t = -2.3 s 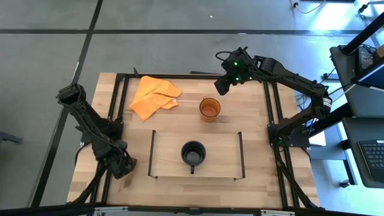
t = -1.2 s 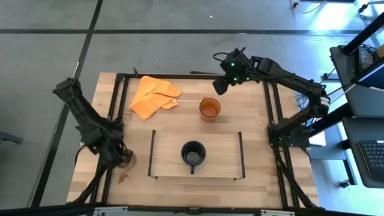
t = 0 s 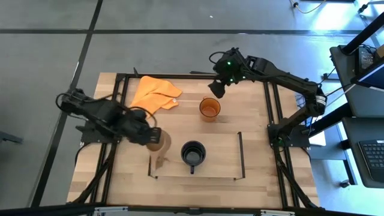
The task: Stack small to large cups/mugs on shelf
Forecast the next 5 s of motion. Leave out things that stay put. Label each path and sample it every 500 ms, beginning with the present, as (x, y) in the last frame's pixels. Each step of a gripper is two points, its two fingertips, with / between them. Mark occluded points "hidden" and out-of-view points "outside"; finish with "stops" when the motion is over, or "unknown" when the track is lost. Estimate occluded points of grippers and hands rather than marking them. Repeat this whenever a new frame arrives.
wooden cup with handle: (158, 146) (164, 156) (168, 158) (169, 156) (168, 158) stops
robot's left gripper: (148, 141)/(149, 141) (156, 153)/(157, 153) (157, 156)/(158, 156) (159, 152)/(160, 152) (157, 153)/(159, 153) (156, 151)/(158, 152) (159, 131)/(161, 132) (141, 117)/(142, 118) (130, 115)/(131, 115) stops
robot's right gripper: (208, 86)/(213, 79) (211, 81)/(216, 74) (212, 83)/(217, 75) (214, 84)/(218, 76) (214, 85)/(218, 77) (213, 84)/(217, 76) (213, 90)/(217, 82) (214, 98)/(219, 94) (215, 103)/(221, 99) (214, 107)/(220, 103) (217, 106)/(218, 105)

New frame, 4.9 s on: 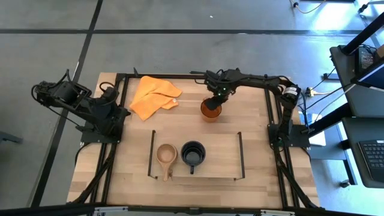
orange mug: (211, 110) (217, 101) (224, 99) (228, 116) (229, 126) (227, 117) (226, 102) (232, 100) (232, 99) (234, 101) (233, 103)
robot's right gripper: (216, 105)/(217, 105) (218, 92)/(219, 92) (226, 92)/(227, 91) (230, 108)/(230, 107) (239, 129)/(239, 128) (231, 109)/(231, 108) (228, 99)/(229, 99) (237, 99)/(238, 99) (237, 98)/(237, 98) (240, 98)/(241, 98) (238, 100)/(240, 99)

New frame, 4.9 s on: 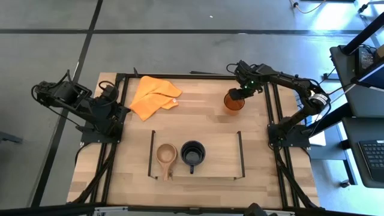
orange mug: (233, 103) (232, 104) (232, 104) (232, 104) (232, 104) (231, 105) (228, 108) (226, 112) (225, 117) stops
robot's right gripper: (239, 100)/(241, 99) (235, 92)/(238, 91) (226, 95)/(226, 94) (224, 104)/(224, 104) (222, 87)/(222, 87) (237, 89)/(237, 89) (228, 98)/(228, 98) (216, 101)/(216, 100) (212, 112)/(212, 112) (218, 90)/(219, 89) (237, 105)/(237, 105)

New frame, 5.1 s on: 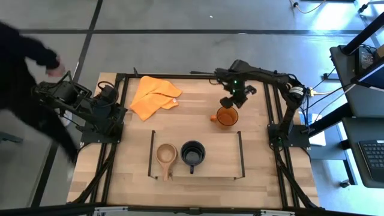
orange mug: (226, 118) (226, 117) (227, 116) (226, 114) (223, 111) (221, 109) stops
robot's right gripper: (239, 109)/(239, 109) (237, 122)/(238, 122) (234, 112)/(234, 112) (226, 107)/(226, 107) (219, 104)/(219, 104) (214, 104)/(215, 103) (210, 102)/(210, 102) (210, 92)/(210, 91) (224, 97)/(230, 93) (225, 103)/(231, 99) (221, 101)/(225, 98)

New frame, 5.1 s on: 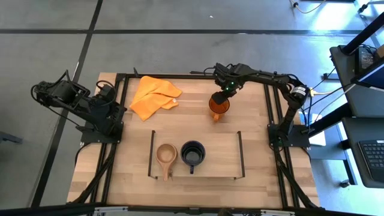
orange mug: (219, 107) (217, 107) (219, 99) (217, 99) (219, 115) (225, 141) (225, 151) (225, 153) stops
robot's right gripper: (221, 101)/(225, 99) (223, 100)/(224, 99) (224, 91)/(225, 90) (223, 89)/(224, 89) (224, 104)/(224, 104) (231, 132)/(231, 131) (229, 140)/(229, 139) (226, 144)/(227, 143) stops

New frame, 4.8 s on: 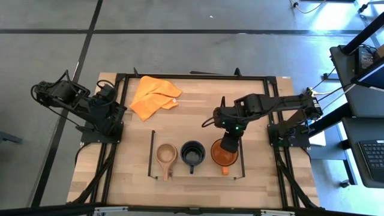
robot's left gripper: (127, 109)/(127, 109) (126, 109)/(127, 110) (126, 110)/(127, 111) (126, 110)/(127, 110) (126, 109)/(127, 110) (126, 109)/(127, 110) (127, 106)/(128, 106) (137, 105)/(138, 106) (136, 95)/(135, 96) (125, 105)/(125, 107) (119, 104)/(118, 106)
robot's right gripper: (227, 144)/(228, 143) (228, 145)/(228, 144) (227, 145)/(227, 144) (226, 147)/(228, 142) (226, 147)/(228, 142) (224, 142)/(226, 137) (226, 120)/(227, 115) (228, 119)/(227, 114) (233, 120)/(228, 114) (223, 116)/(217, 110) (237, 105)/(231, 100)

